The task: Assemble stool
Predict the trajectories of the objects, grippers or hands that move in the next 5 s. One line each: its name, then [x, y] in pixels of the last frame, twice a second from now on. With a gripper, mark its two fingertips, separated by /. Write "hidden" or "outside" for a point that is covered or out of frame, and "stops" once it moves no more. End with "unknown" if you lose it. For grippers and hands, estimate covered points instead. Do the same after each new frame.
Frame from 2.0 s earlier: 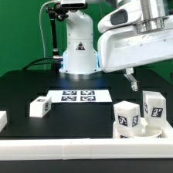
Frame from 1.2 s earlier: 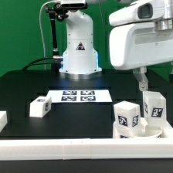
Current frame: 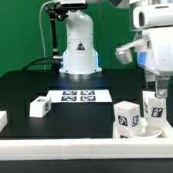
gripper: [160, 97]/[153, 90] [165, 106]/[153, 99] [160, 106]/[153, 102] [155, 106]/[154, 101] [152, 107]/[158, 102] [150, 106]/[161, 102] [147, 106]/[163, 103] [145, 105]/[163, 104] [147, 104]/[164, 106] [150, 103]/[163, 106] [145, 100]/[170, 105]

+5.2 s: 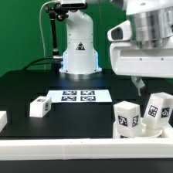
white stool leg: [158, 112] [158, 112] [158, 112] [158, 112] [155, 113] [154, 113] stops
white stool leg: [128, 119] [128, 119] [128, 119] [128, 119] [125, 119] [123, 119] [121, 118] stops
round white stool seat: [138, 131] [138, 131] [138, 131] [138, 131] [136, 131] [134, 131] [133, 131] stops
gripper: [148, 95]/outside [150, 93]/outside [152, 97]/outside [153, 99]/outside [161, 103]/[167, 94] [169, 102]/[165, 94] outside/[167, 94] outside/[159, 97] [167, 107]/[144, 100] [160, 106]/[139, 100] [154, 106]/[143, 102]

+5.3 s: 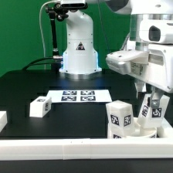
white stool leg: [153, 113] [153, 114] [154, 115] [154, 115] [155, 116] [155, 116] [153, 115] [152, 115] stops
white stool leg: [120, 118] [119, 118] [119, 118] [121, 118] [123, 118] [125, 118] [126, 118] [127, 119] [129, 119] stops
round white stool seat: [132, 131] [131, 130] [132, 131] [134, 131] [136, 130] [137, 130] stops
gripper: [152, 106]/[143, 101] [148, 108]/[146, 102] [146, 107]/[150, 102] [144, 106]/[155, 103] [145, 105]/[160, 103] [146, 104]/[163, 104] [147, 104]/[164, 105] [152, 103]/[165, 107] [155, 103]/[163, 108] [153, 98]/[169, 105] [152, 93]/outside

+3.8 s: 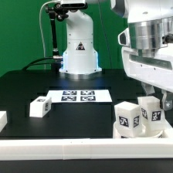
gripper: [154, 103]/[165, 108] [154, 102]/[165, 108] [153, 93]/outside [150, 92]/outside [150, 94]/outside [151, 95]/outside [154, 98]/outside [157, 100]/[165, 91] [160, 104]/[155, 94] [156, 110]/[144, 99] [152, 107]/[146, 102]

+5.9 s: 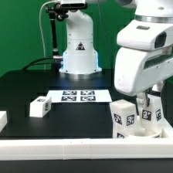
white stool leg: [151, 114] [151, 114] [152, 115] [153, 116] [155, 116] [157, 117] [158, 117] stops
gripper: [146, 106]/[153, 100] [144, 105]/[156, 101] [144, 105]/[161, 104] [146, 104]/[164, 105] [149, 103]/[165, 106] [153, 102]/[166, 107] [158, 103]/[167, 108] [157, 95]/outside [156, 94]/outside [152, 96]/outside [151, 99]/outside

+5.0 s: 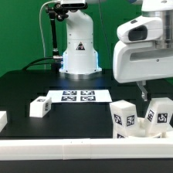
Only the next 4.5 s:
white stool leg: [158, 117] [158, 117] [158, 117] [158, 117] [158, 117] [157, 117] [153, 118] [152, 118] [151, 119] [149, 120]
white stool leg: [124, 118] [124, 118] [124, 118] [124, 118] [124, 118] [123, 118] [118, 118] [116, 115] [116, 112] [116, 111]
round white stool seat: [138, 131] [138, 131] [138, 131] [138, 131] [138, 131] [136, 131] [131, 130] [134, 129] [137, 129] [137, 130]
gripper: [151, 99]/outside [154, 104]/outside [157, 107]/[168, 95] [163, 109]/[156, 97] [163, 114]/[151, 101] [158, 111]/[153, 104] [150, 111]/[149, 103] [146, 110]/[152, 104] [141, 110]/[154, 106] [138, 110]/[154, 108]

